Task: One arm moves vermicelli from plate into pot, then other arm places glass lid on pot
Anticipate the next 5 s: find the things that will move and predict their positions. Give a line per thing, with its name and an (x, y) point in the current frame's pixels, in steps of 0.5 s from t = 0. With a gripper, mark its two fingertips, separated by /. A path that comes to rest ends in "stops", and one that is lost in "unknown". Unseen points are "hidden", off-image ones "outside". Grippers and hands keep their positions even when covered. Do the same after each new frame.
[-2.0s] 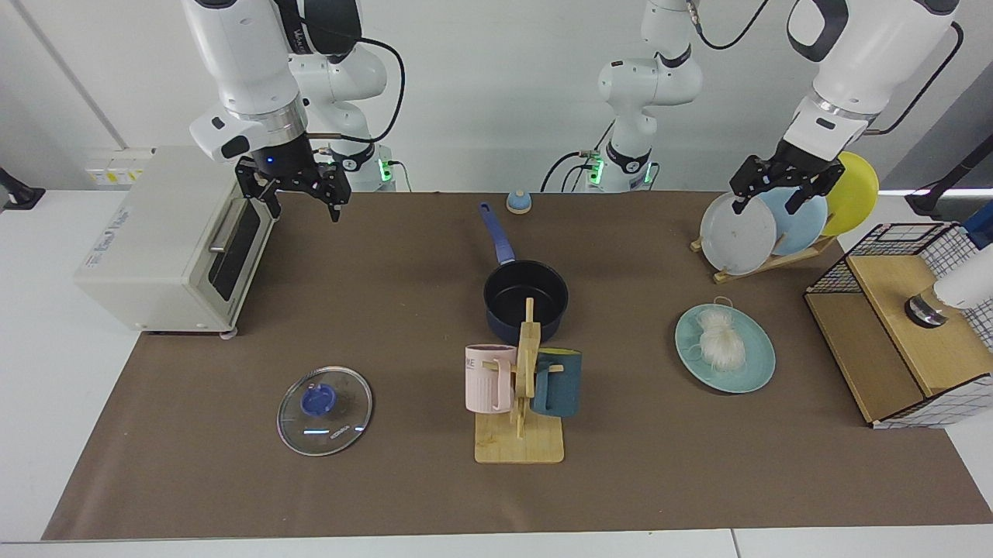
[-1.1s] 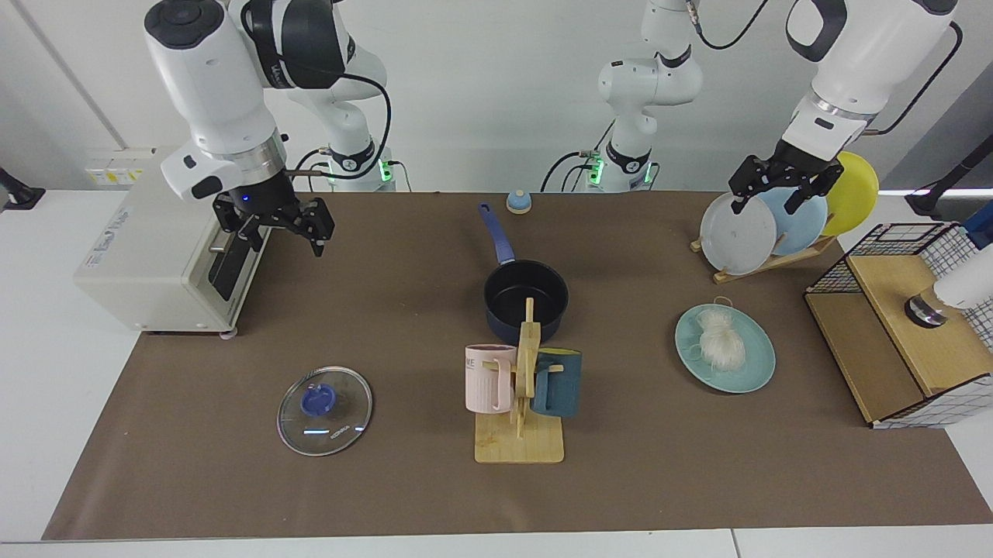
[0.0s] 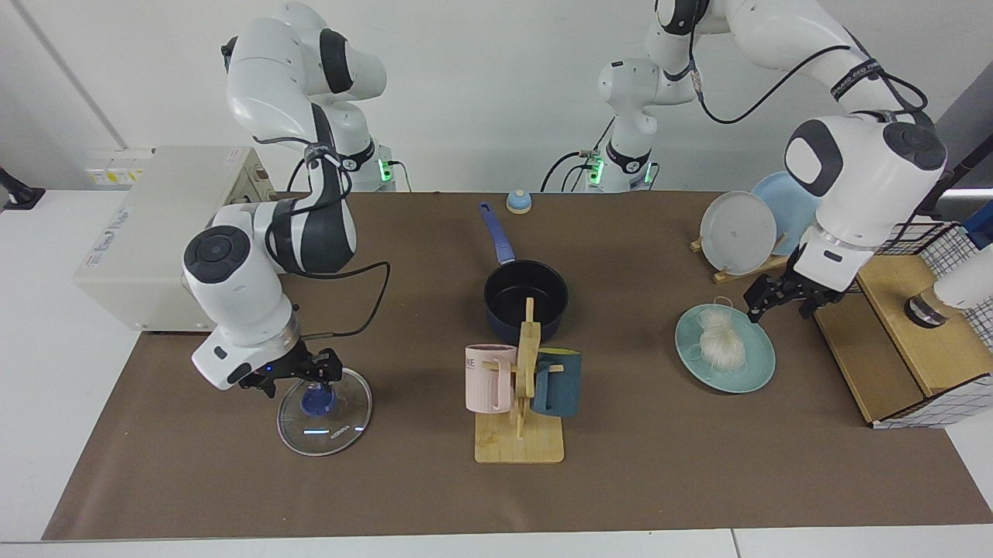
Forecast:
white vermicelli bundle: (720, 338) (720, 338) (722, 339) (722, 340) (713, 331) (692, 305) (610, 280) (544, 277) (526, 293) (520, 304) (517, 299)
glass lid with blue knob: (324, 411) (324, 411) (324, 411) (324, 411) (325, 411) (326, 411) (325, 405) (319, 384) (311, 329) (309, 276) (311, 257)
robot's left gripper: (754, 317)/(801, 313) (716, 348)/(760, 345) (705, 348)/(745, 345) (707, 354)/(741, 351) (712, 354)/(730, 352) (711, 326)/(726, 324) (600, 286)/(616, 284) (538, 285)/(554, 284) (518, 297)/(534, 297) (519, 304)/(538, 304) (551, 295)/(596, 292)
robot's right gripper: (277, 393)/(328, 389) (288, 408)/(337, 402) (298, 415)/(346, 407) (300, 412)/(346, 403) (300, 411)/(345, 402) (307, 409)/(340, 403) (307, 408)/(341, 401) (300, 381)/(336, 376) (289, 325)/(325, 320) (288, 267)/(324, 262) (288, 250)/(323, 246)

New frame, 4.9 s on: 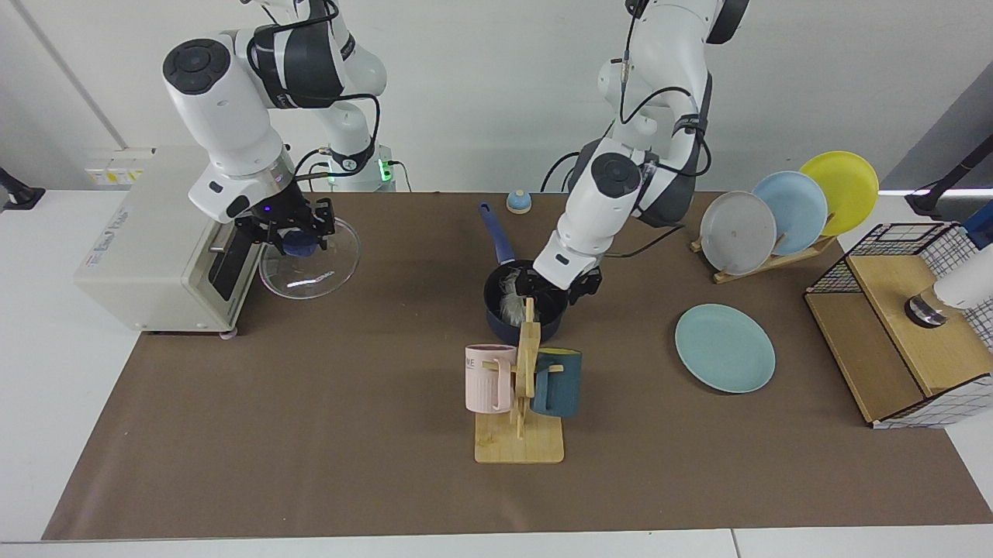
glass lid with blue knob: (307, 257) (326, 254) (402, 252) (475, 263) (514, 276) (526, 286) (526, 292) stops
robot's left gripper: (534, 302)/(577, 300) (604, 272)/(650, 267) (697, 235)/(745, 234) (734, 233)/(781, 235) (724, 233)/(772, 236) stops
robot's right gripper: (287, 251)/(323, 247) (305, 247)/(340, 245) (387, 239)/(422, 240) (461, 251)/(494, 255) (501, 266)/(533, 270) (512, 273)/(544, 276) (511, 283)/(541, 286) stops

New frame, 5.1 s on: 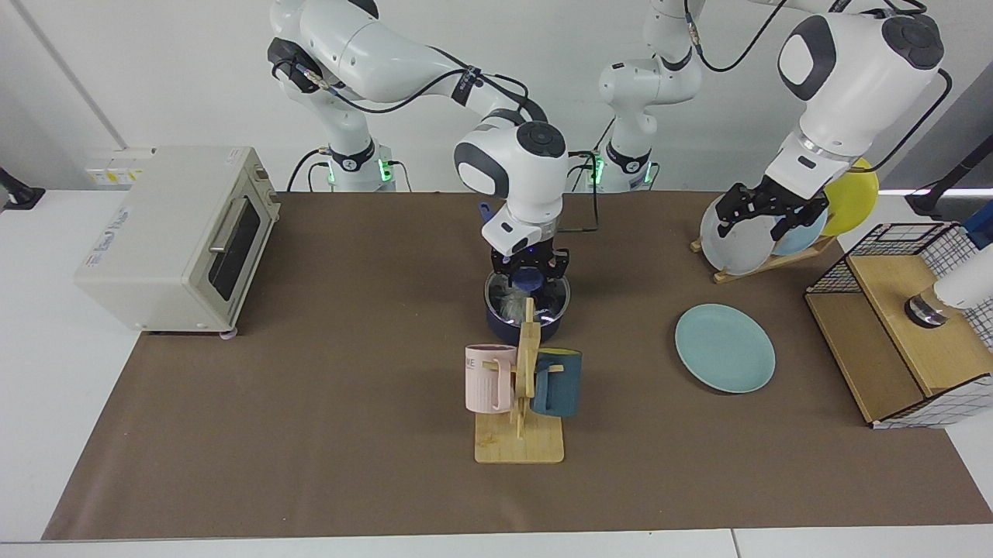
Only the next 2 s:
robot's right gripper: (513, 285)/(543, 287) (511, 283)/(547, 286) (506, 275)/(549, 279) (477, 239)/(526, 245) (356, 219)/(411, 224)

